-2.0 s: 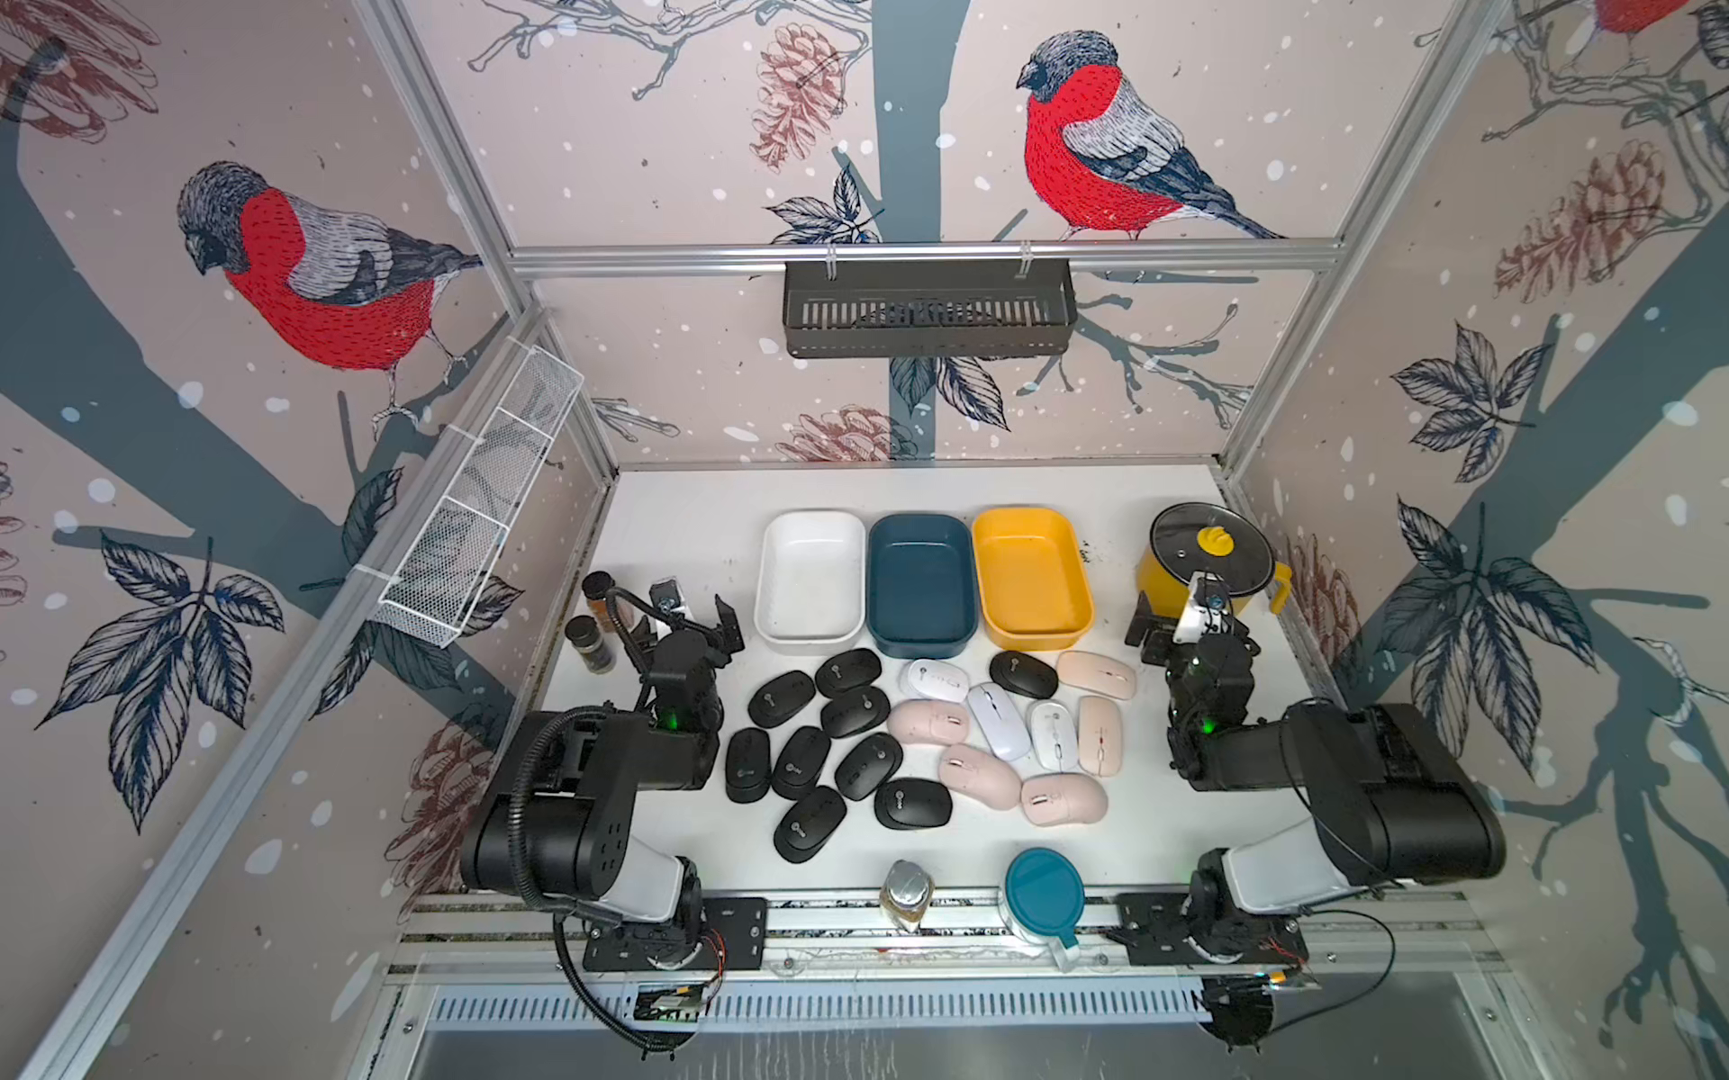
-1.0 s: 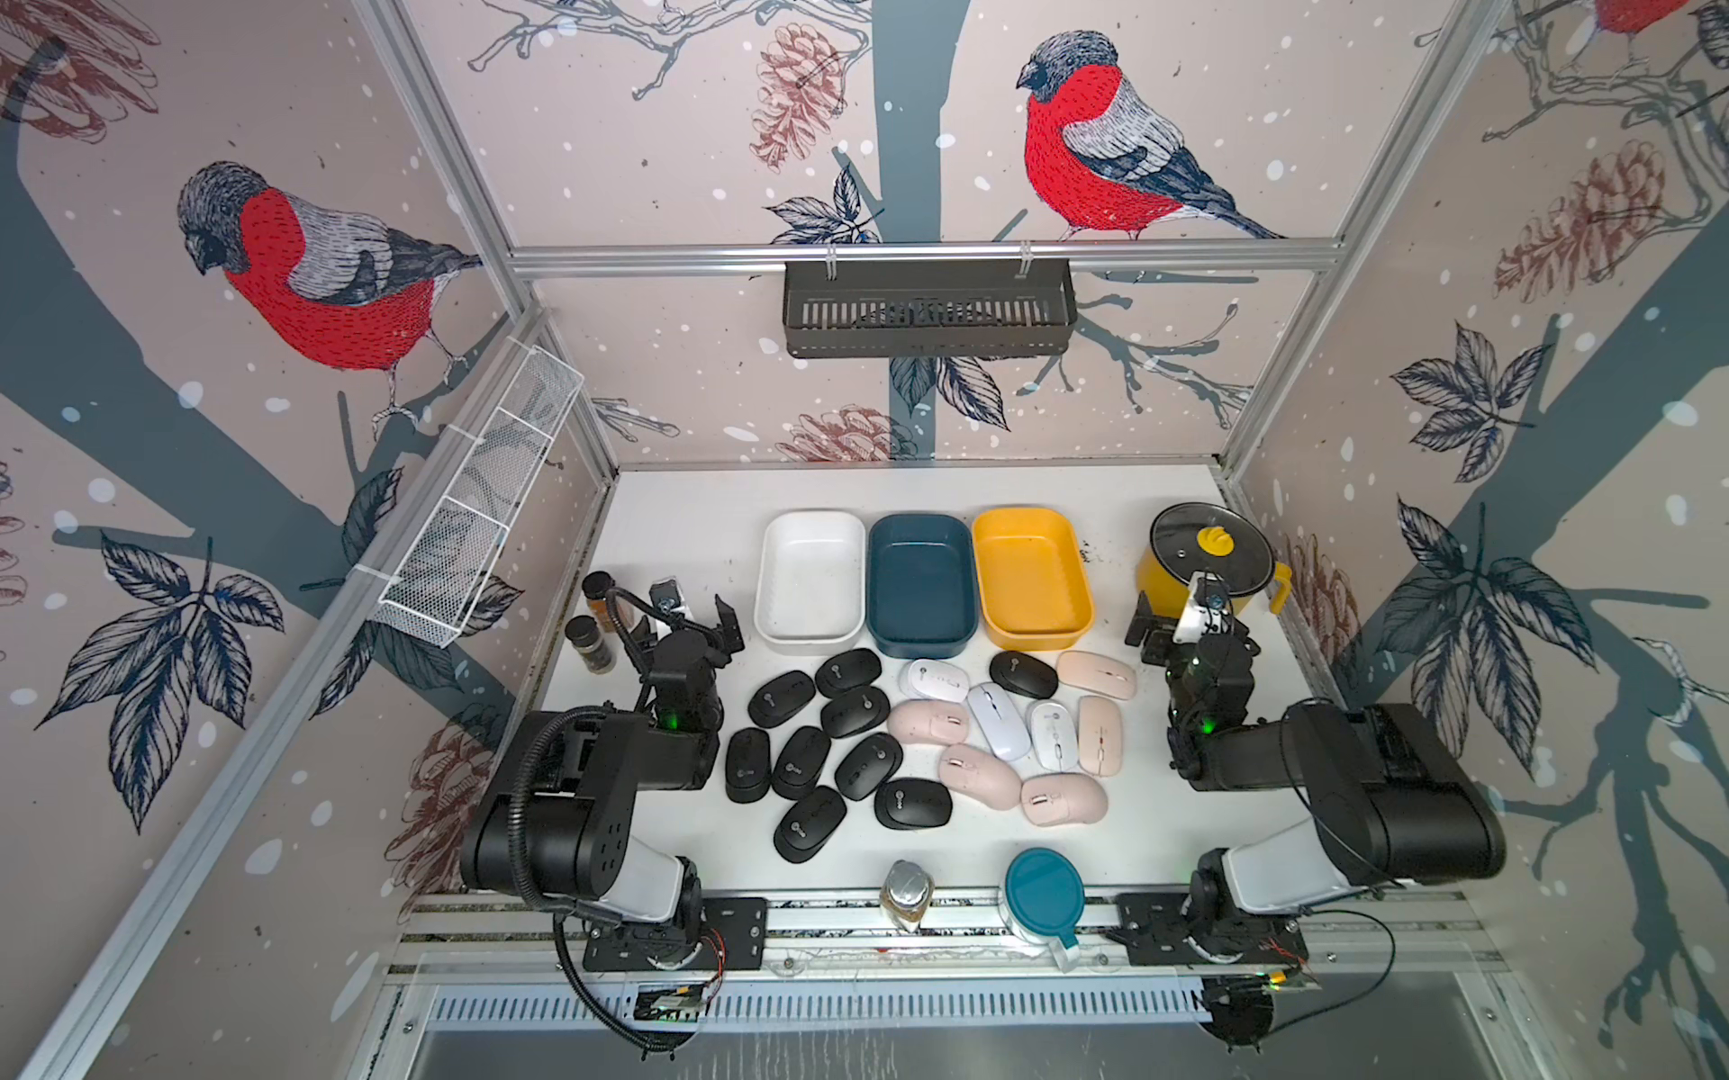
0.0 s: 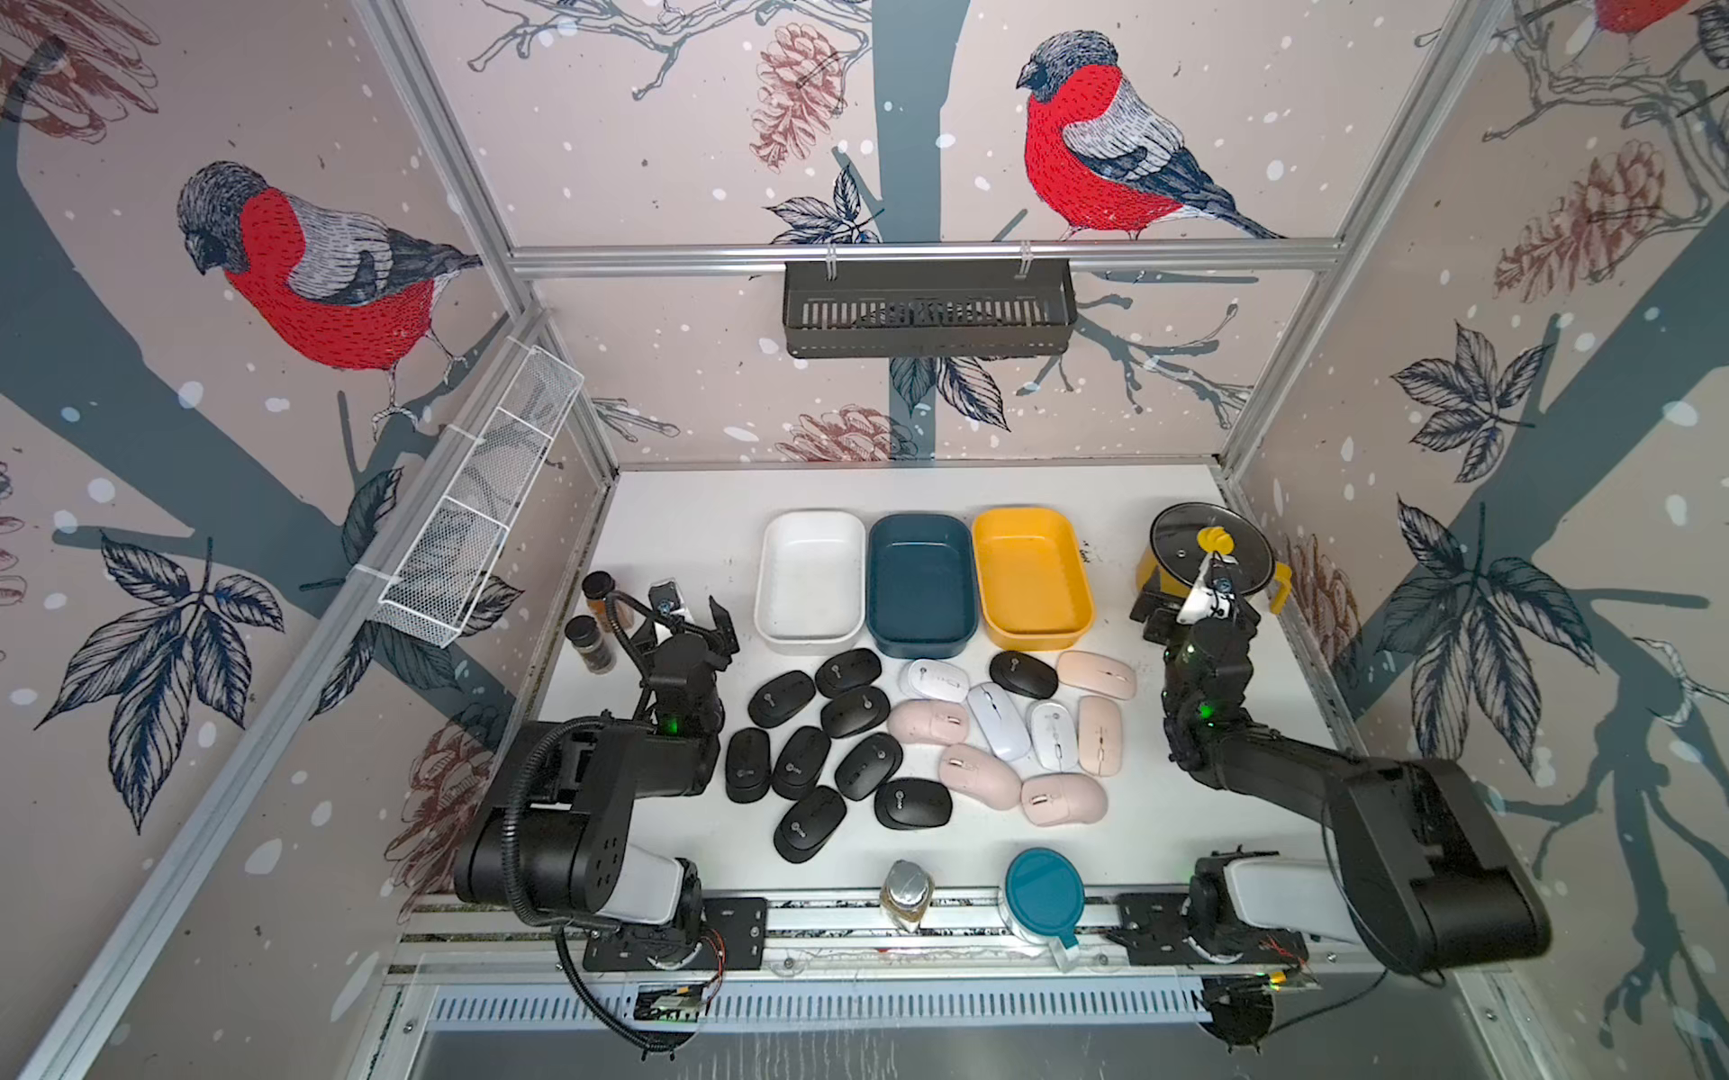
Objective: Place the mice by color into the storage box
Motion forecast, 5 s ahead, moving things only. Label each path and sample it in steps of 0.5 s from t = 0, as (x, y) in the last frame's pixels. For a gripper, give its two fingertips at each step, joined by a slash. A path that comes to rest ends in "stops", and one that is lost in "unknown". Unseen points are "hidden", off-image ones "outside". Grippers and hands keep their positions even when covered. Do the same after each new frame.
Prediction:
robot's left gripper: (652, 617)/(709, 601) (658, 573)/(714, 558) (690, 523)/(749, 506) (711, 556)/(771, 552) (704, 564)/(766, 559) stops
robot's right gripper: (1156, 571)/(1227, 589) (1155, 541)/(1226, 564) (1103, 572)/(1171, 590) (1087, 623)/(1147, 642) (1082, 684)/(1133, 702) (1080, 704)/(1129, 721) (1075, 719)/(1123, 734) (1075, 726)/(1125, 739) (1073, 727)/(1117, 738) (1083, 729)/(1122, 742) (1096, 714)/(1134, 730)

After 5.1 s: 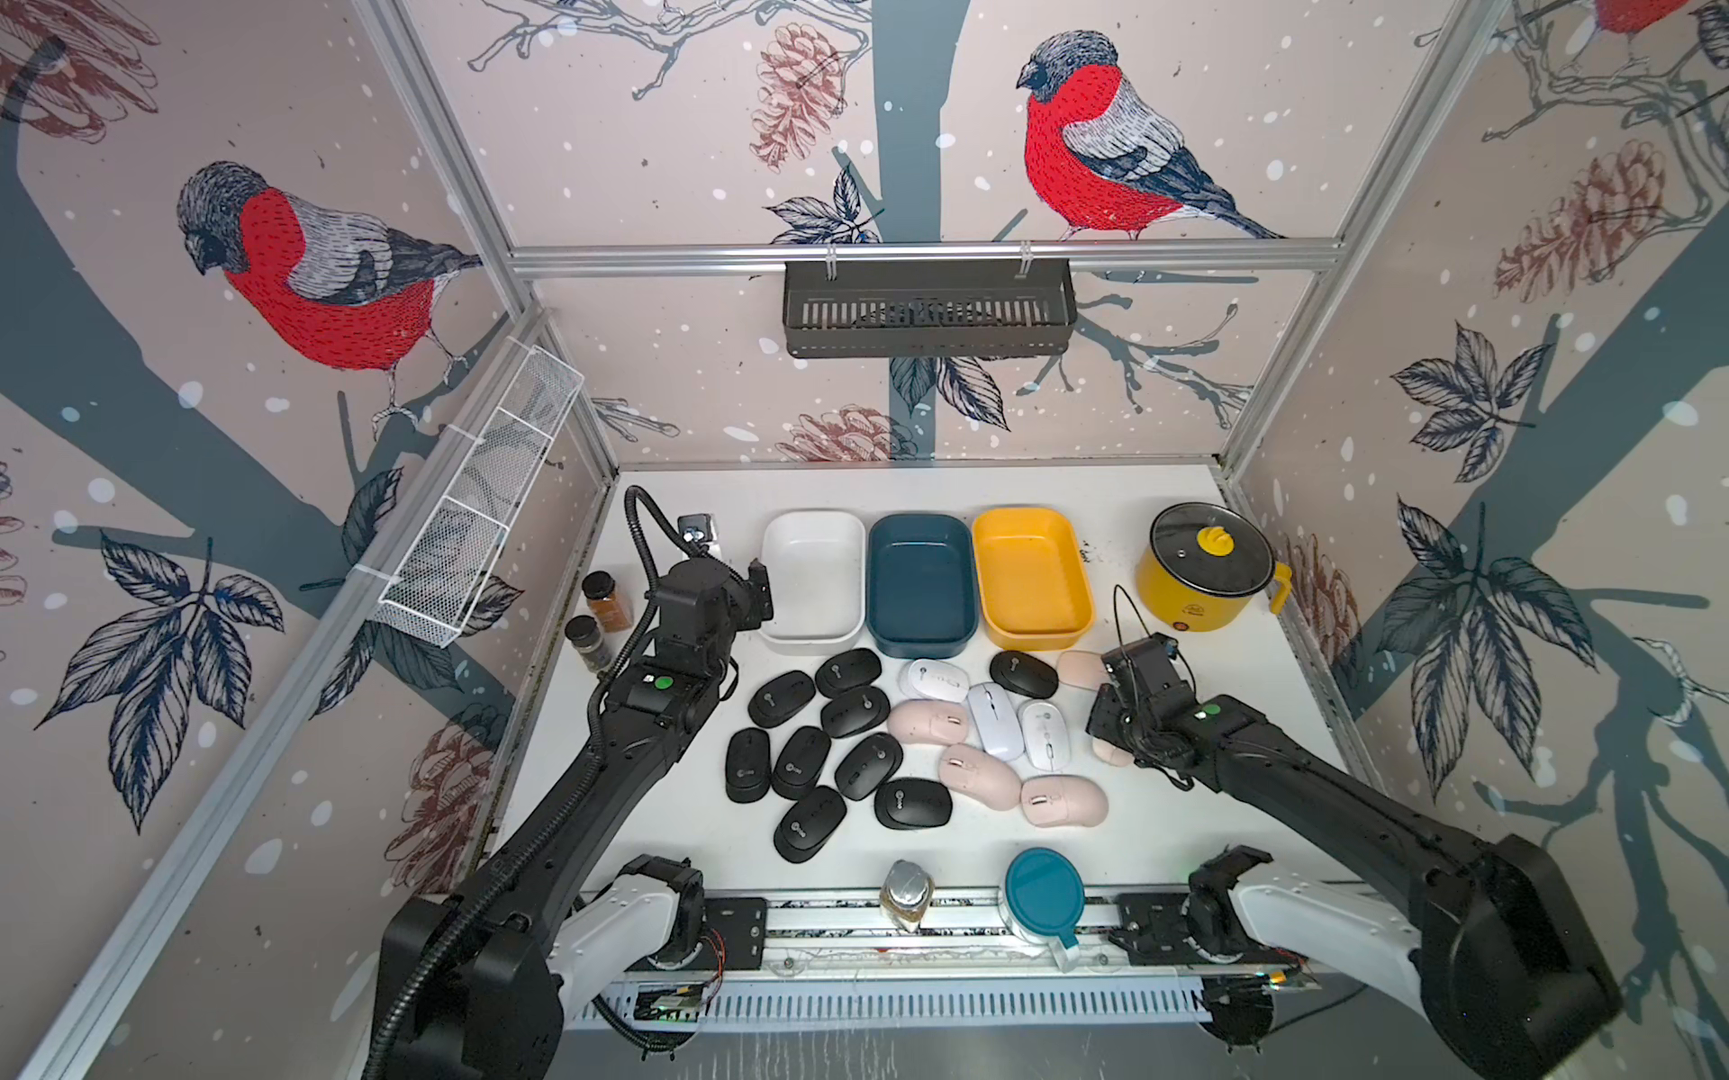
pink mouse: (1110, 726) (1111, 699) (1103, 659) (1089, 620) (1074, 594) (1065, 580) (1051, 584) (1029, 591) (1019, 594) stops
robot's left gripper: (692, 569)/(755, 563) (689, 571)/(752, 563) (702, 571)/(764, 566) (731, 541)/(790, 535) (755, 548)/(813, 548) stops
robot's right gripper: (1096, 711)/(1134, 727) (1095, 687)/(1134, 702) (1082, 642)/(1121, 654) (1063, 603)/(1101, 610) (1047, 585)/(1084, 590) (1046, 557)/(1082, 563) (1033, 575)/(1067, 580) (1007, 582)/(1040, 586) (996, 584)/(1034, 588) (1003, 544)/(1045, 548) (987, 643)/(1030, 629)

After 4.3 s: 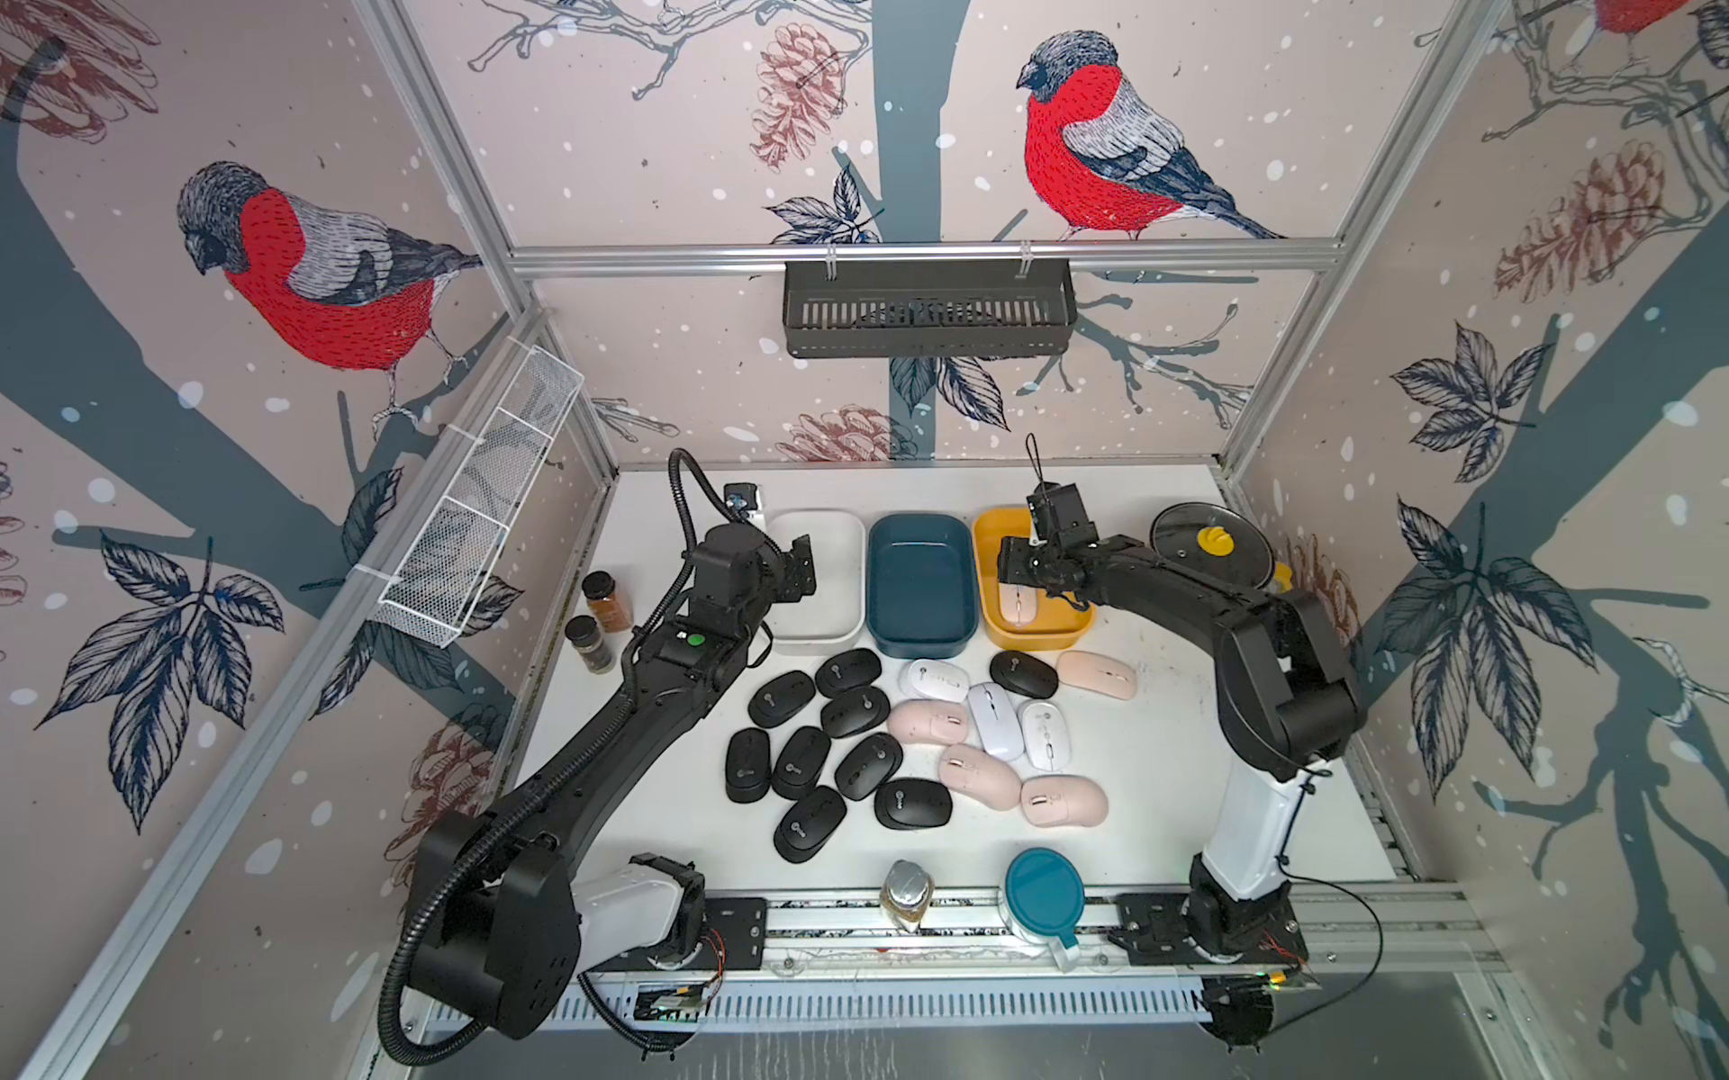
pink mouse: (981, 775) (981, 775) (981, 775) (981, 776) (983, 780) (983, 780) (983, 779) (984, 765) (987, 732) (1000, 691) (1031, 633)
robot's right gripper: (998, 560)/(1038, 565) (1000, 593)/(1043, 588) (968, 714)/(1006, 690) (952, 763)/(989, 738) (954, 783)/(989, 758) (956, 796)/(993, 767) (960, 799)/(994, 770) (959, 790)/(989, 765) (954, 770)/(985, 747) (973, 699)/(1007, 686) (1007, 638)/(1043, 634)

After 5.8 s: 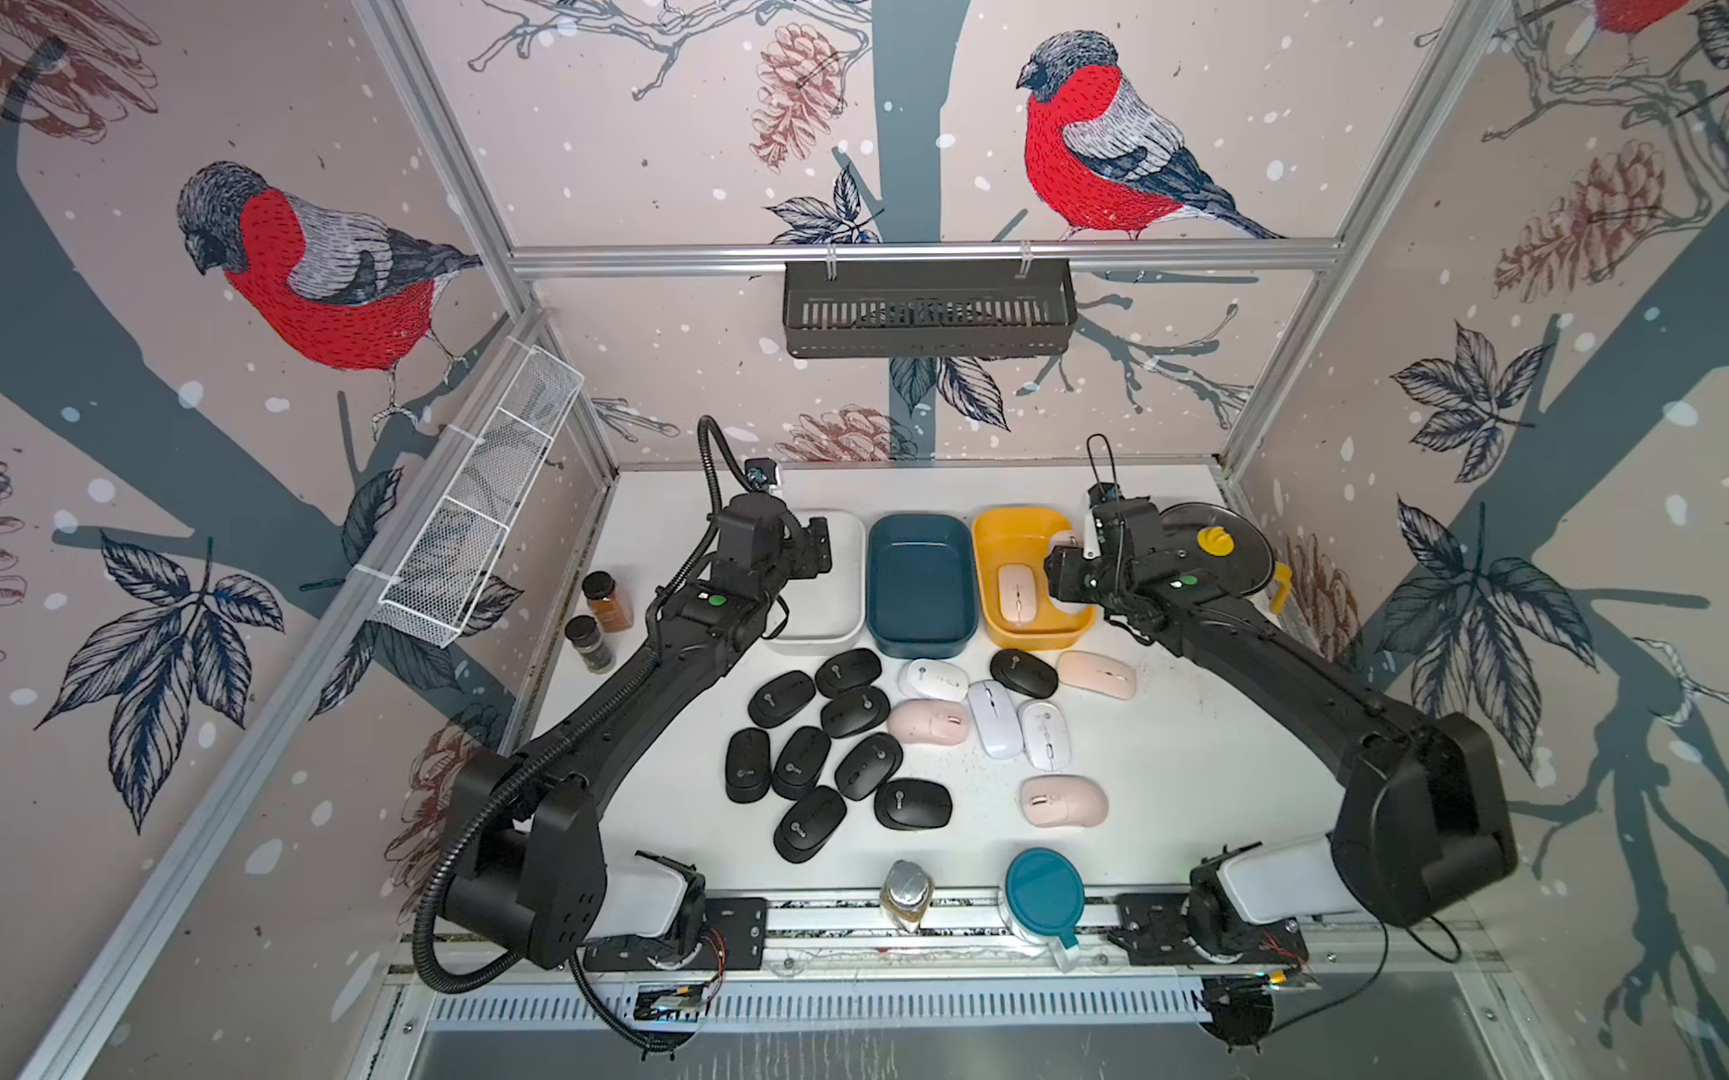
robot's right gripper: (1048, 563)/(1085, 566) (1045, 562)/(1080, 564) (1039, 565)/(1073, 567) (1039, 581)/(1073, 582) (1040, 584)/(1075, 585) (1037, 583)/(1076, 585) (1028, 559)/(1070, 561) (964, 630)/(1004, 612) (915, 707)/(949, 678) (905, 732)/(937, 701) (905, 748)/(937, 715)

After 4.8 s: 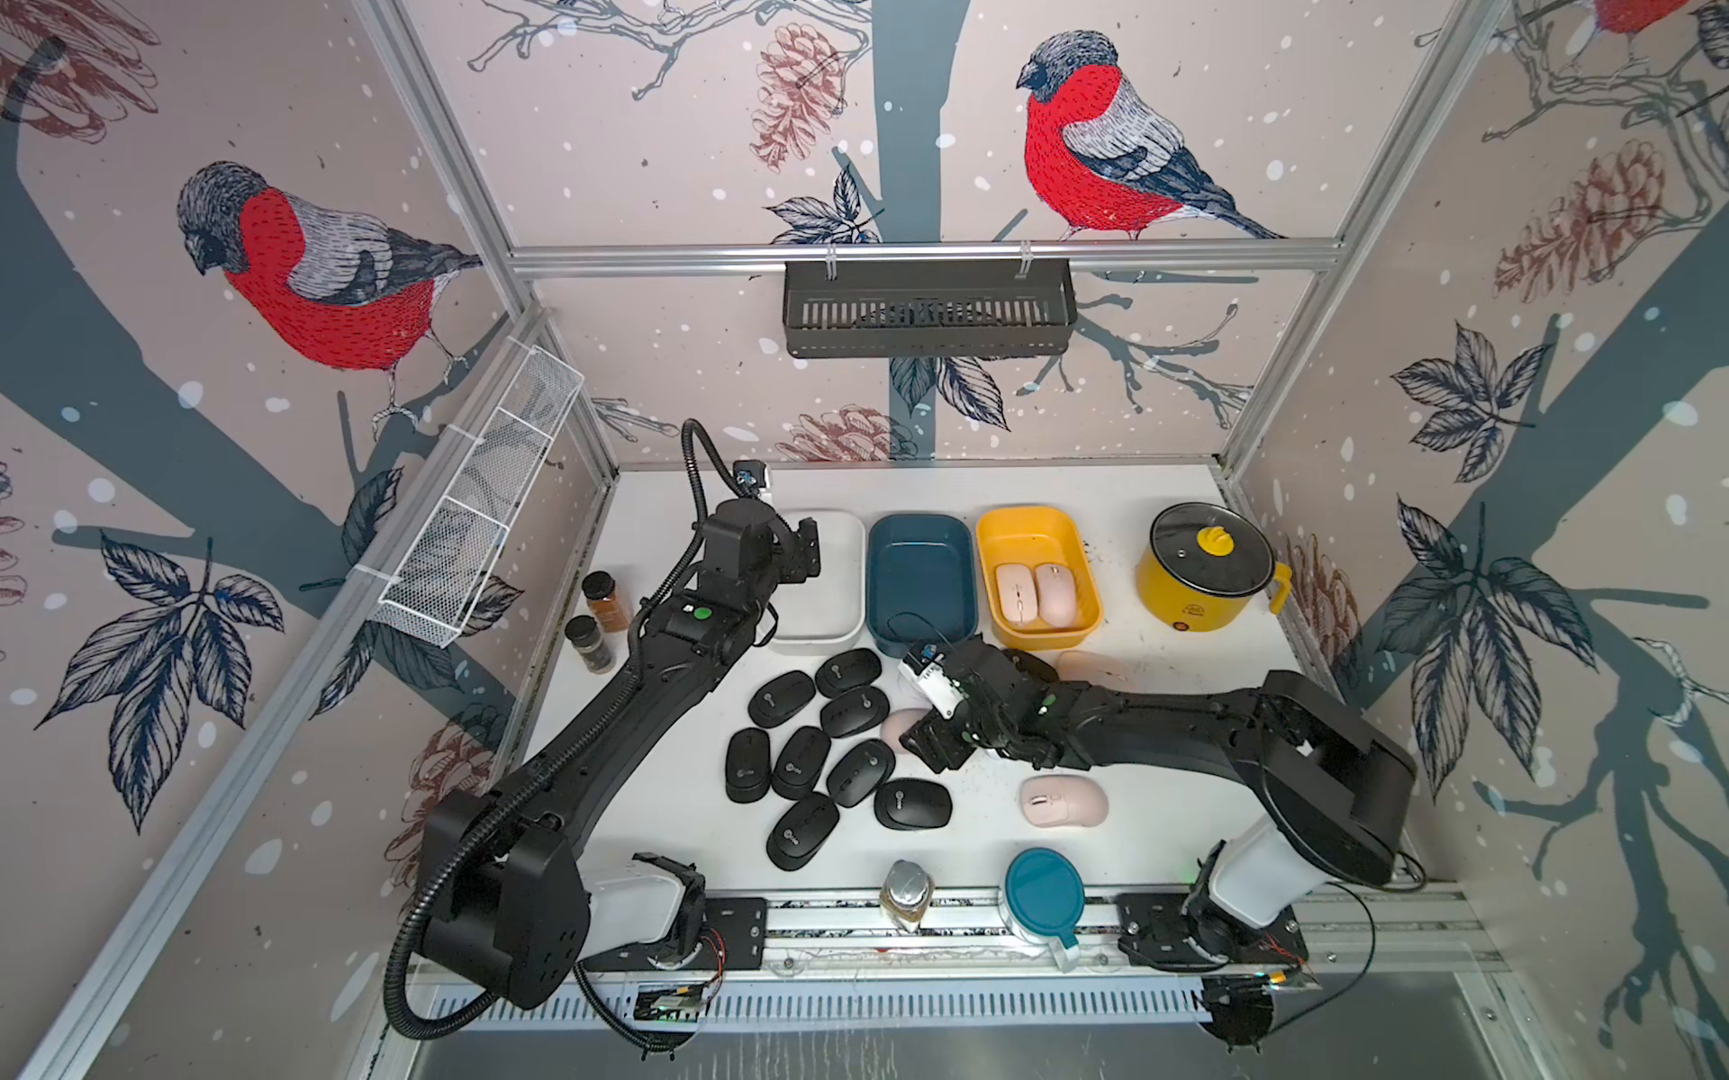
pink mouse: (921, 729) (921, 732) (921, 732) (924, 727) (946, 680) (994, 612) (1034, 573) (1045, 561) (1038, 555) stops
robot's right gripper: (903, 743)/(934, 711) (906, 751)/(939, 716) (909, 756)/(942, 720) (913, 745)/(939, 718) (922, 702)/(952, 679) (970, 622)/(1004, 612) (1019, 572)/(1055, 572) (1032, 566)/(1068, 569) (1021, 554)/(1055, 556) (1013, 551)/(1046, 554) (1006, 547)/(1038, 550)

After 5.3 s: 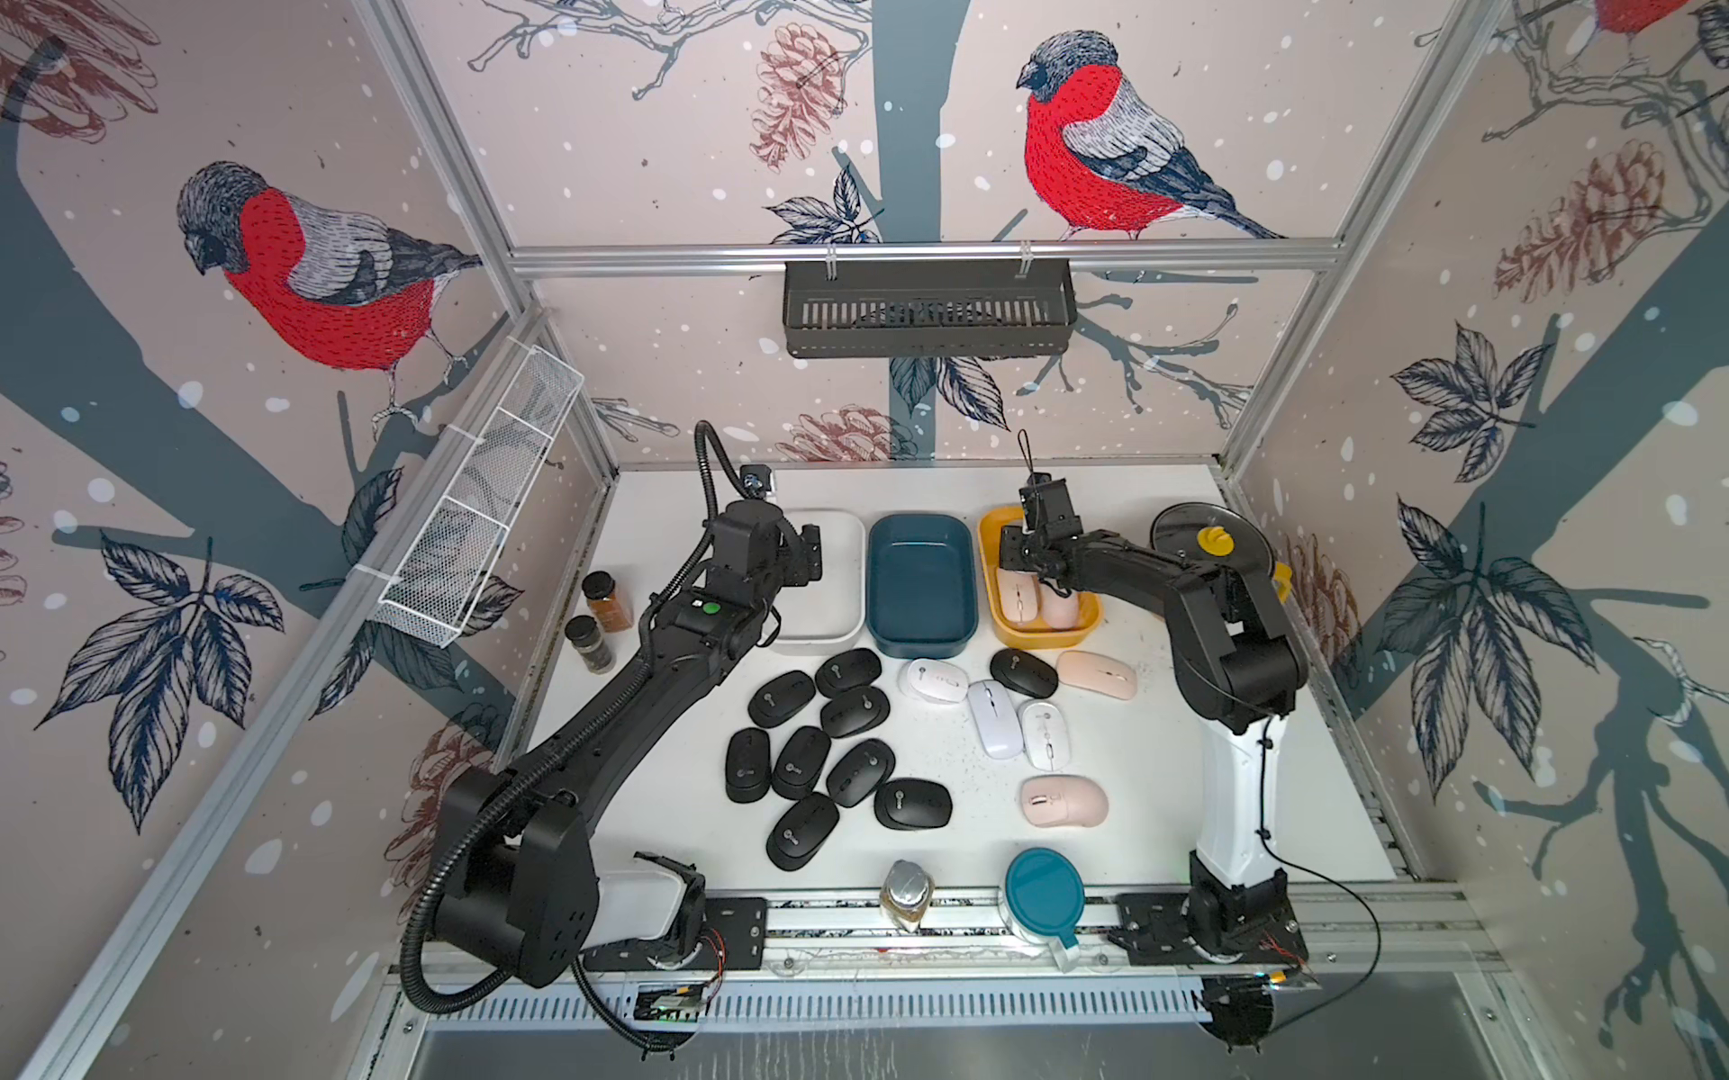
robot's right gripper: (1002, 546)/(1034, 548) (996, 555)/(1037, 556) (999, 541)/(1044, 542) (994, 574)/(1041, 570) (1028, 664)/(1079, 660) (1110, 640)/(1153, 659) (1114, 641)/(1143, 656) (1086, 657)/(1116, 670) (1052, 680)/(1089, 690) stops

